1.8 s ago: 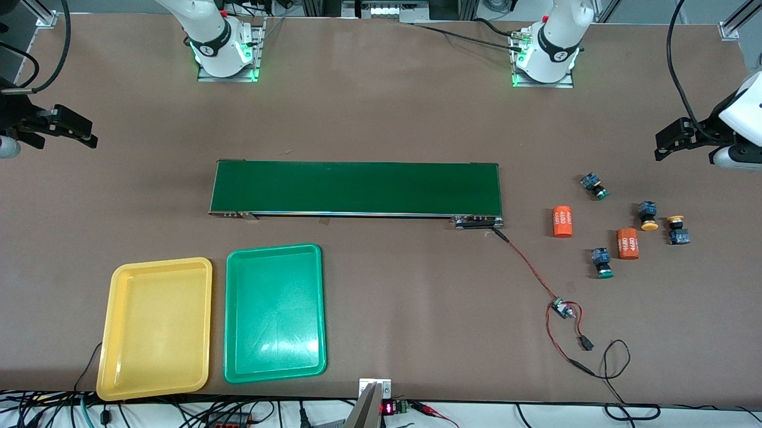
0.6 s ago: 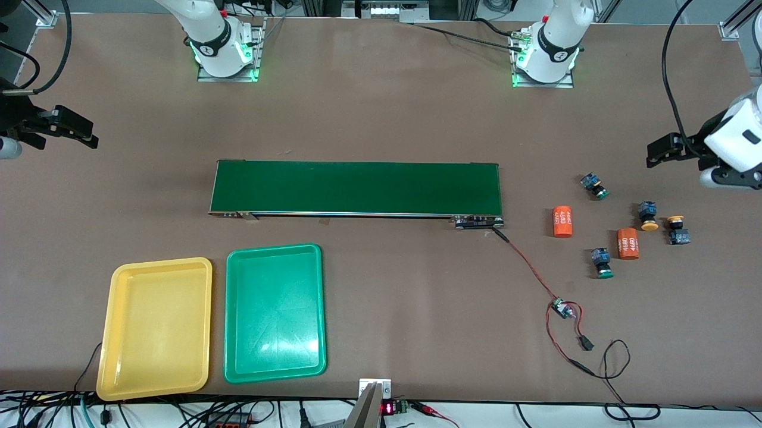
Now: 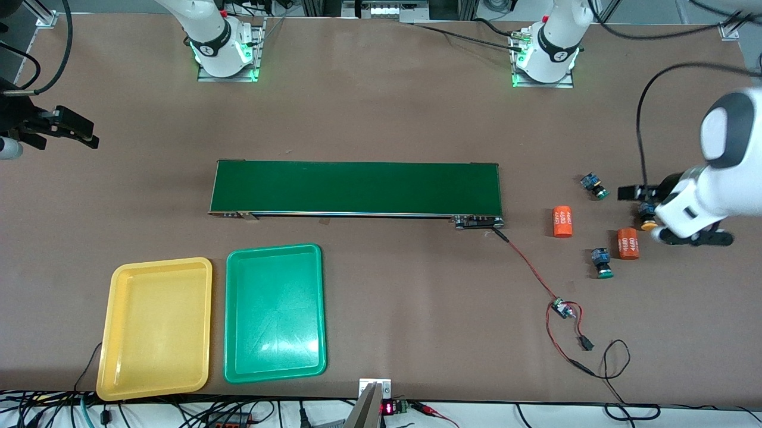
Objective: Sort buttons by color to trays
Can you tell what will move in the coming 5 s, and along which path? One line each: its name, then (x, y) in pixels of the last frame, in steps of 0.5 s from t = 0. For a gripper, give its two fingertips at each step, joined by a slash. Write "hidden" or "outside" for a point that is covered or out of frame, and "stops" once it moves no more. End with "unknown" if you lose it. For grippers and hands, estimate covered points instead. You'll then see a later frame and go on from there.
orange cylinder: (562, 221) (562, 221) (562, 221) (562, 221) hidden (473, 196) (465, 198) (458, 196) (454, 193) (447, 193) (440, 193)
robot's left gripper: (620, 197)/(661, 199) (575, 229)/(609, 233) (552, 225)/(581, 230) (551, 229)/(567, 232) (524, 218)/(540, 226) (487, 194)/(494, 210) (465, 189)/(465, 206) (471, 189)/(473, 219) (516, 205)/(537, 234) (581, 241)/(619, 253) (597, 258)/(630, 264)
robot's right gripper: (46, 145)/(95, 145) (46, 145)/(95, 145) (47, 146)/(96, 145) (48, 145)/(96, 145) (47, 145)/(95, 145) (46, 145)/(95, 145) (44, 145)/(93, 145) (44, 145)/(92, 145) (44, 145)/(92, 145) (49, 148)/(97, 148) (62, 153)/(110, 152)

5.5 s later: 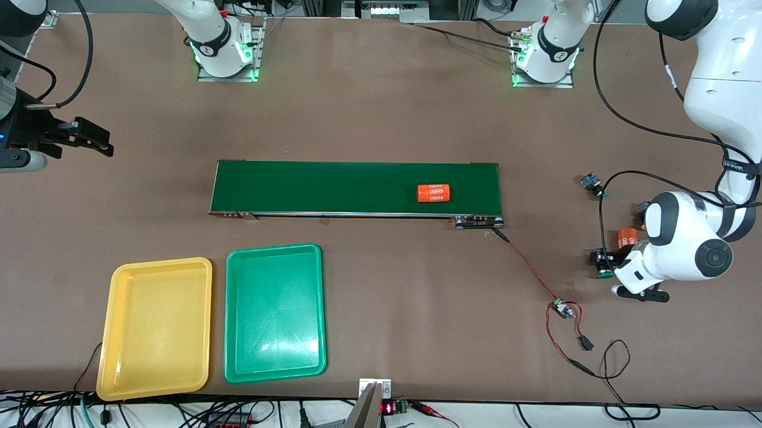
orange cylinder: (433, 193) (426, 192) (419, 191) (411, 186) (404, 181) (398, 185) (391, 187) (384, 187) (377, 187) (371, 187) (364, 187)
green push button: (602, 263) (574, 237) (540, 211) (493, 196) (461, 189) (452, 189) (446, 189) (440, 189) (433, 189) (429, 189) (421, 189)
robot's left gripper: (591, 260)/(612, 263) (589, 251)/(600, 253) (532, 204)/(544, 206) (464, 188)/(476, 190) (457, 186)/(480, 187) (508, 194)/(544, 192) (559, 197)/(593, 193) (587, 196)/(619, 185) (581, 189)/(608, 177) (583, 184)/(597, 177) (580, 191)/(590, 188)

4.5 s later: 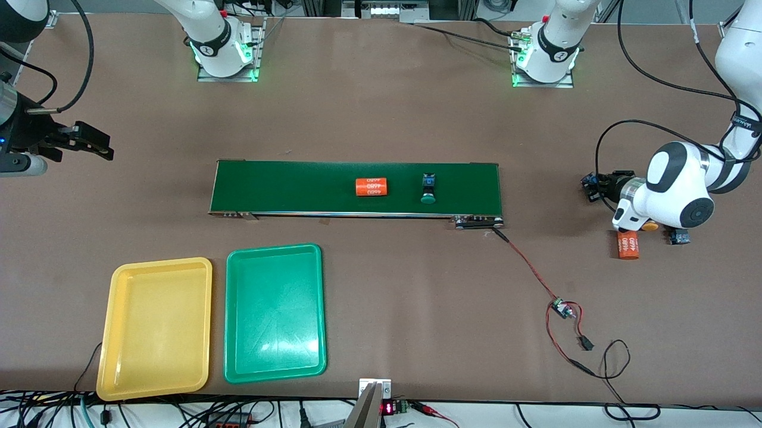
orange cylinder: (371, 187) (364, 187) (358, 187) (350, 187) (344, 187) (337, 187) (330, 187) hidden (314, 185) (309, 185) (302, 185)
green push button: (429, 189) (421, 189) (416, 189) (407, 188) (401, 188) (394, 188) (387, 188) (381, 188) (374, 188) hidden hidden
green push button: (594, 185) (589, 196) (541, 191) (485, 190) (466, 189) (462, 190) (456, 190) (450, 190) (443, 190) (435, 190) (428, 190)
robot's left gripper: (583, 184)/(597, 177) (580, 191)/(590, 188) (532, 188)/(544, 187) (481, 188)/(492, 190) (464, 183)/(476, 184) (466, 196)/(498, 194) (554, 226)/(590, 224) (620, 245)/(656, 247) (614, 245)/(645, 248) (616, 249)/(633, 252) (592, 248)/(605, 262)
robot's right gripper: (62, 157)/(109, 156) (62, 157)/(109, 156) (67, 164)/(113, 163) (81, 180)/(125, 178) (100, 187)/(143, 183) (173, 186)/(214, 186) (251, 190)/(290, 188) (312, 187)/(348, 189) (349, 185)/(382, 188) (354, 195)/(381, 197) (362, 202)/(374, 203)

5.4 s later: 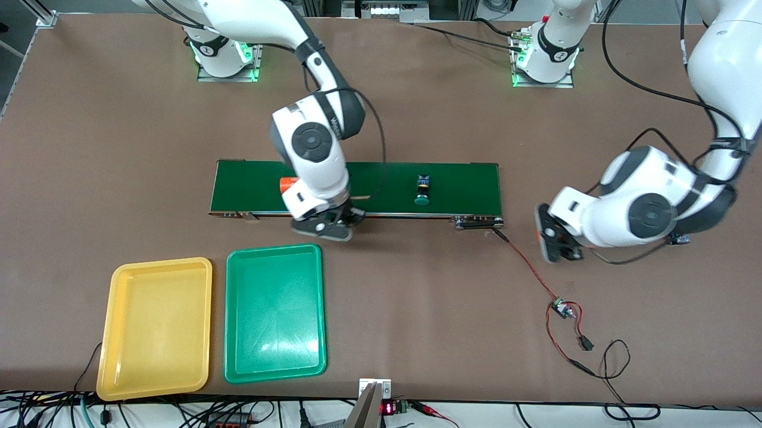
orange cylinder: (295, 185) (289, 185) (283, 185) (277, 185) (273, 185) hidden (255, 185) (249, 184) (243, 184) (235, 184) (229, 184)
orange cylinder: hidden (504, 210) (463, 188) (461, 182) (458, 180) (451, 185) (445, 190) (438, 185) (432, 186) (425, 187) (418, 186)
green push button: (421, 190) (416, 190) (408, 190) (402, 190) (396, 190) (389, 190) (382, 190) (375, 190) (368, 190) hidden hidden
yellow push button: hidden (648, 215) (648, 215) (648, 215) (648, 215) hidden (648, 215) (648, 215) (648, 215) (645, 219) (600, 214)
robot's left gripper: (550, 224)/(555, 243) (506, 202)/(506, 220) (471, 181)/(470, 198) (473, 176)/(472, 204) (517, 201)/(528, 235) (578, 222)/(607, 243) (620, 237)/(657, 236) (644, 221)/(678, 219) (633, 216)/(661, 216) (640, 216)/(650, 217) (606, 218)/(617, 221)
robot's right gripper: (336, 223)/(348, 226) (265, 264)/(278, 267) (240, 290)/(253, 290) (247, 303)/(260, 302) (244, 304)/(273, 302) (264, 263)/(300, 263) (316, 207)/(351, 209) (348, 173)/(382, 176) (343, 173)/(376, 177) (346, 174)/(375, 177) (348, 181)/(360, 182)

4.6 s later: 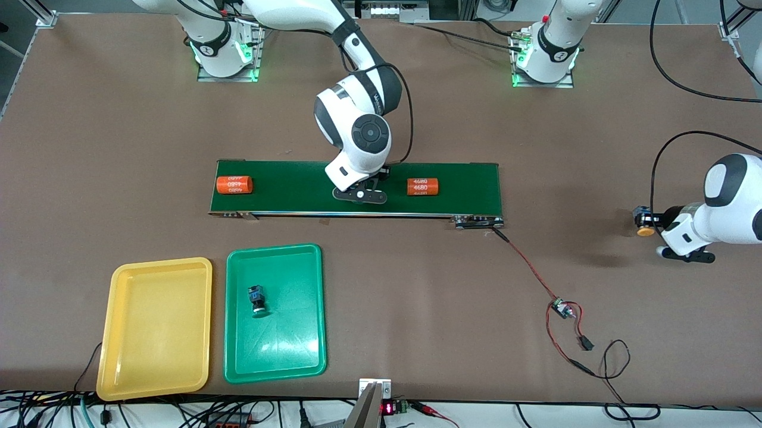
orange cylinder: (233, 184) (227, 184) (220, 184) (212, 184) (191, 194) (177, 201) (177, 200) (177, 199) hidden hidden hidden
orange cylinder: (423, 187) (416, 186) (409, 185) (402, 185) (394, 185) (386, 185) (379, 185) (372, 185) (365, 185) (357, 185) (350, 184)
green push button: hidden hidden hidden hidden (279, 304) (282, 304) (287, 304) (292, 304) stops
yellow push button: (644, 221) (582, 211) (525, 202) (475, 193) (449, 189) (441, 189) (434, 189) (427, 189) (420, 189) (412, 189) (405, 189)
yellow push button: hidden hidden (677, 229) (677, 229) (677, 229) (677, 229) (677, 229) (677, 229) (677, 229) (675, 230) (656, 227)
robot's left gripper: (637, 220)/(648, 221) (583, 214)/(594, 217) (500, 193)/(511, 195) (449, 185)/(459, 187) (452, 195)/(480, 197) (523, 221)/(558, 215) (601, 239)/(635, 227) (651, 243)/(687, 240) (666, 236)/(700, 236) (664, 235)/(680, 235) (652, 234)/(666, 235)
robot's right gripper: (347, 176)/(370, 179) (346, 183)/(358, 185) (324, 215)/(336, 218) (288, 264)/(301, 266) (287, 287)/(300, 287) (276, 294)/(288, 294) (281, 293)/(305, 293) (271, 283)/(306, 284) (238, 261)/(277, 264) (224, 255)/(263, 259) (233, 247)/(272, 249)

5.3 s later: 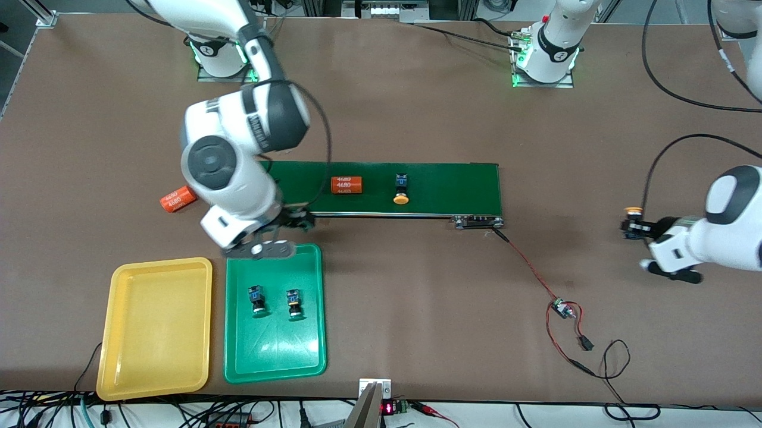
orange cylinder: (346, 184) hidden hidden hidden (317, 185) (310, 185) (304, 184) (295, 184) (287, 184) (280, 184) (275, 184)
yellow push button: (401, 189) (393, 189) hidden hidden hidden hidden (290, 253) (212, 273) hidden hidden hidden
yellow push button: (635, 222) (554, 206) (516, 199) (479, 193) (454, 189) (448, 188) (441, 188) (433, 188) (425, 188) (418, 188) (413, 188)
robot's left gripper: (622, 226)/(636, 229) (541, 209)/(555, 212) (464, 195)/(478, 197) (453, 191)/(470, 193) (461, 196)/(493, 198) (538, 216)/(572, 211) (583, 229)/(621, 230) (623, 224)/(665, 229) (635, 206)/(679, 208) (650, 187)/(698, 186) (656, 168)/(705, 166)
robot's right gripper: (264, 228)/(303, 228) (320, 194)/(357, 194) (354, 175)/(388, 177) (366, 179)/(398, 181) (364, 192)/(382, 194) (355, 210)/(366, 212) (283, 257)/(295, 260) (203, 281)/(216, 281) (186, 300)/(199, 298) (179, 306)/(191, 304) (178, 308)/(204, 301)

